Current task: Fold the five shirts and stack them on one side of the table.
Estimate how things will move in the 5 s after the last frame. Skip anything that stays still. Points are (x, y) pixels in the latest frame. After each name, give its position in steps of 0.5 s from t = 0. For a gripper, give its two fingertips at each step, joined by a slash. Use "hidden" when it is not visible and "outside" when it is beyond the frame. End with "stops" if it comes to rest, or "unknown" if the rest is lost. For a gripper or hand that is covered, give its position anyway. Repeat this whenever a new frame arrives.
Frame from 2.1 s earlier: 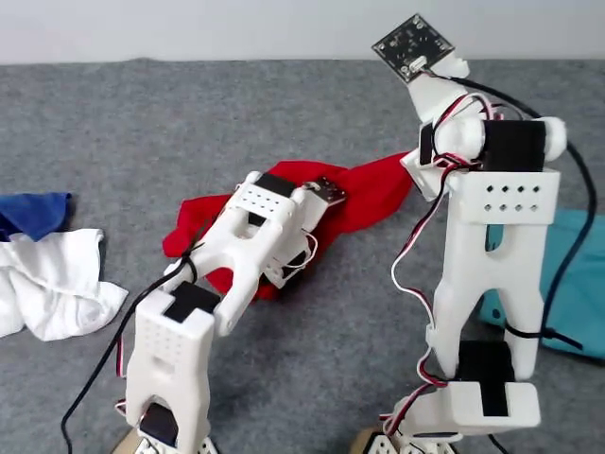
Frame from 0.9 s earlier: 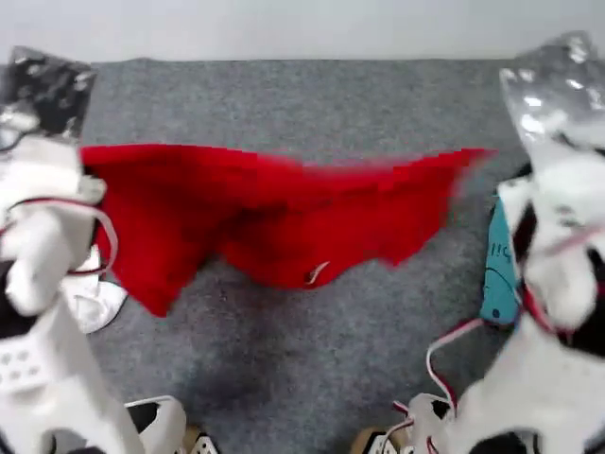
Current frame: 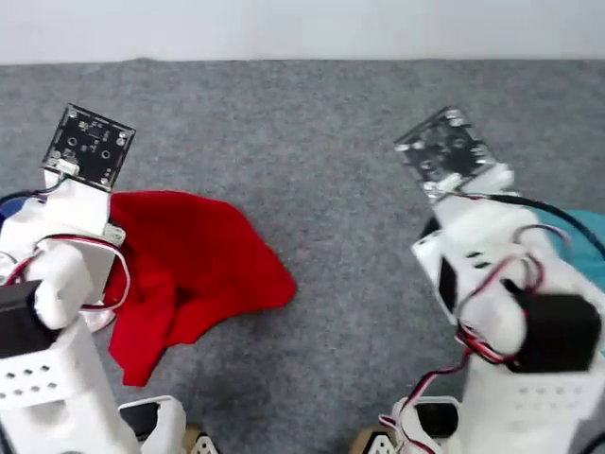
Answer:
red T-shirt: (184, 270) (180, 265) (169, 259) (166, 259) (168, 262) (170, 264) (170, 265) (170, 265) (170, 266) (170, 265) (185, 257)
left gripper: (110, 218)/(116, 222) (106, 199)/(113, 203) (59, 184)/(66, 187) (34, 205)/(42, 207) (26, 249)/(33, 250) (17, 294)/(24, 294) (15, 303)/(22, 303) (15, 303)/(22, 303) (15, 303)/(22, 303) (14, 302)/(21, 302) (26, 268)/(32, 269)
right gripper: (425, 233)/(439, 222) (405, 246)/(421, 234) (357, 279)/(377, 262) (304, 300)/(325, 280) (248, 312)/(267, 292) (191, 324)/(210, 304) (189, 330)/(209, 315) (197, 333)/(216, 323) (198, 333)/(208, 327) (205, 319)/(211, 314) (242, 260)/(249, 254)

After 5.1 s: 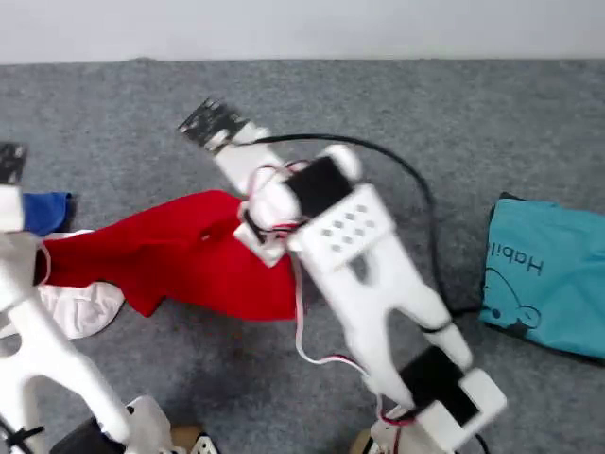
red T-shirt: (189, 255) (199, 262) (208, 269) (217, 276) (219, 276) (221, 277) (220, 279) (222, 283) (228, 277) (246, 273) (246, 277)
left gripper: (28, 259)/(35, 261) (40, 257)/(46, 259) (51, 255)/(58, 258) (62, 253)/(69, 256) (62, 253)/(69, 256) (62, 253)/(69, 256) (62, 253)/(69, 256) (62, 253)/(69, 256) (78, 249)/(84, 253) (109, 242)/(116, 245) (112, 243)/(118, 247)
right gripper: (251, 246)/(258, 240) (257, 262)/(267, 253) (263, 278)/(276, 267) (268, 294)/(285, 280) (268, 294)/(287, 280) (273, 286)/(292, 274) (274, 298)/(285, 291) (279, 297)/(286, 291) (298, 281)/(305, 275) (339, 275)/(348, 267) (331, 304)/(350, 289)

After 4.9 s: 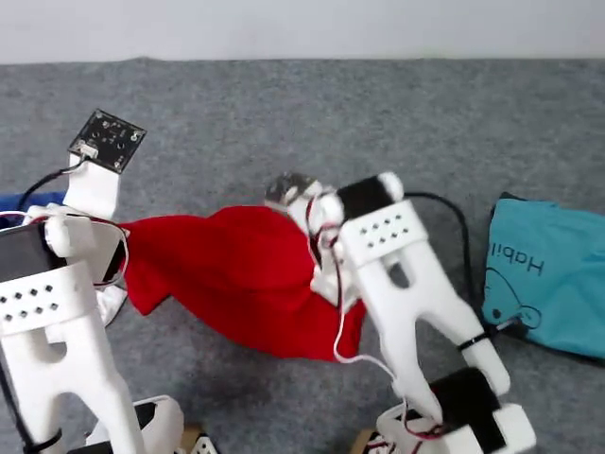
red T-shirt: (246, 277) (248, 277) (248, 278) (248, 278) (250, 281) (251, 283) (251, 284) (248, 285) (247, 287) (266, 287) (279, 287)
left gripper: (112, 243)/(118, 247) (112, 243)/(118, 247) (112, 243)/(118, 247) (112, 243)/(118, 247) (112, 243)/(118, 247) (112, 243)/(118, 247) (112, 243)/(118, 247) (112, 243)/(118, 247) (112, 243)/(118, 247) (112, 243)/(118, 247) (183, 256)/(190, 261)
right gripper: (336, 303)/(354, 288) (314, 307)/(335, 290) (319, 319)/(339, 305) (332, 335)/(347, 324) (350, 347)/(363, 338) (349, 344)/(364, 334) (337, 343)/(355, 331) (334, 351)/(346, 342) (336, 347)/(344, 341) (399, 314)/(406, 310) (395, 323)/(414, 316)

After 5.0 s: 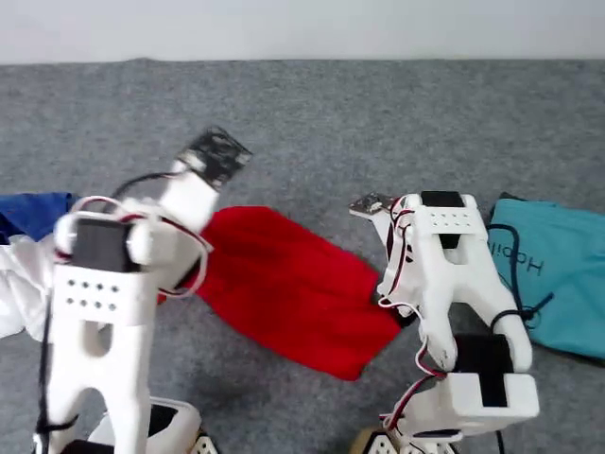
red T-shirt: (279, 287) (278, 287) (276, 287) (276, 286) (276, 286) (275, 286) (277, 275) (275, 226) (307, 196) (331, 208) (328, 237)
left gripper: (183, 256)/(190, 261) (183, 261)/(190, 265) (183, 266)/(189, 270) (183, 267)/(189, 270) (183, 267)/(189, 270) (184, 264)/(189, 268) (178, 240)/(185, 244) (144, 152)/(152, 157) (113, 98)/(119, 107) (91, 107)/(96, 123) (112, 133)/(118, 147)
right gripper: (395, 323)/(414, 316) (384, 327)/(403, 319) (373, 332)/(392, 323) (368, 333)/(386, 323) (364, 318)/(379, 311) (364, 328)/(371, 323) (383, 303)/(390, 298) (418, 225)/(426, 219) (500, 85)/(508, 77) (573, 40)/(582, 29) (526, 72)/(534, 63)

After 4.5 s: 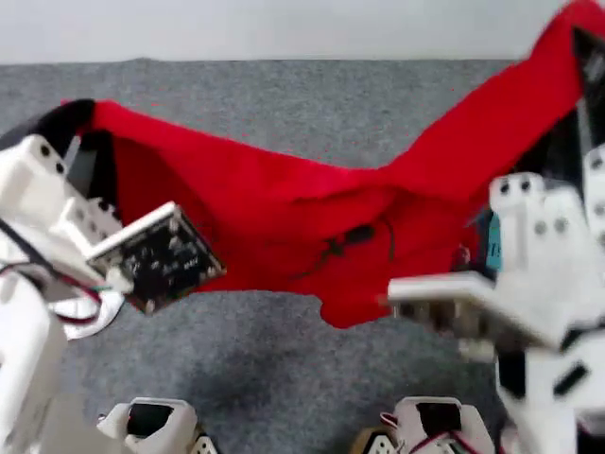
red T-shirt: (331, 208) (328, 237) (325, 267) (319, 250) (313, 221) (315, 223) (324, 254) (329, 265) (328, 267) stops
left gripper: (91, 107)/(96, 123) (112, 133)/(118, 147) (134, 159)/(140, 171) (146, 137)/(152, 147) (156, 102)/(162, 110) (171, 118)/(176, 125) (188, 218)/(192, 224) (191, 269)/(195, 274) (177, 280)/(184, 286) (162, 271)/(173, 280) (164, 247)/(180, 256)
right gripper: (573, 40)/(582, 29) (526, 72)/(534, 63) (478, 105)/(486, 96) (453, 82)/(460, 74) (433, 45)/(440, 37) (424, 42)/(431, 35) (433, 152)/(440, 147) (413, 247)/(421, 242) (402, 295)/(412, 289) (401, 318)/(416, 308) (398, 306)/(417, 295)

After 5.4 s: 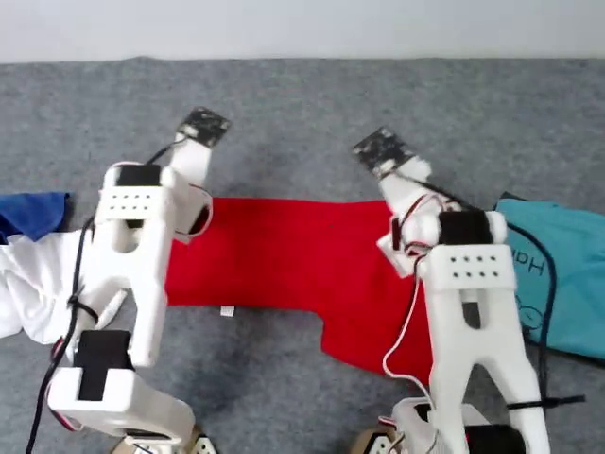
red T-shirt: (324, 269) (324, 269) (324, 269) (324, 268) (324, 267) (322, 264) (315, 257) (311, 254) (316, 259) stops
left gripper: (180, 219)/(197, 228) (273, 242)/(286, 258) (333, 300)/(341, 323) (377, 354)/(380, 378) (391, 349)/(394, 364) (401, 337)/(403, 346) (392, 294)/(395, 302) (376, 253)/(380, 262) (369, 241)/(378, 256) (347, 253)/(357, 270) (338, 266)/(345, 276)
right gripper: (389, 259)/(410, 248) (497, 277)/(517, 278) (525, 302)/(543, 307) (532, 324)/(548, 331) (530, 328)/(546, 335) stops

